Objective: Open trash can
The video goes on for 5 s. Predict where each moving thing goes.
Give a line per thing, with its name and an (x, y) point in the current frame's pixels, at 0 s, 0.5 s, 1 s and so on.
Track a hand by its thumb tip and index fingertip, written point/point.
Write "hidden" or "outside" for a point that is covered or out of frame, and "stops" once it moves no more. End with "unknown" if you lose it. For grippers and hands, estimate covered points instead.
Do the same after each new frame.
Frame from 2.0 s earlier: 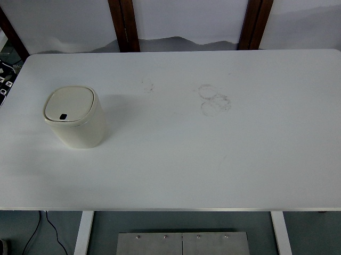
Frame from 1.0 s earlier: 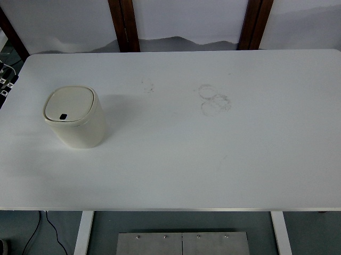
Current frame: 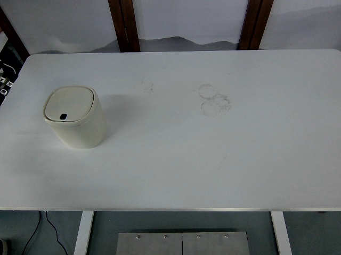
black and white robot hand: (1, 102)/(15, 78) (12, 79)/(19, 67) (23, 61)/(27, 49) (52, 61)/(52, 55) (57, 85)/(57, 70) (39, 87)/(35, 62) (41, 100)/(39, 73) (49, 117)/(49, 90) (56, 134)/(58, 106) (56, 138)/(58, 111) (56, 136)/(56, 111)

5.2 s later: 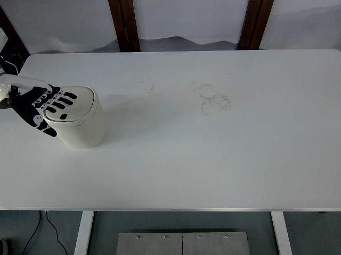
cream trash can with hinged lid: (75, 117) (75, 117) (75, 116) (75, 113) (74, 109) stops
black and white robot hand: (55, 135)/(56, 111) (60, 136)/(61, 113) (62, 129)/(63, 106) (61, 111)/(62, 89) (60, 93)/(61, 72) outside outside outside outside outside outside

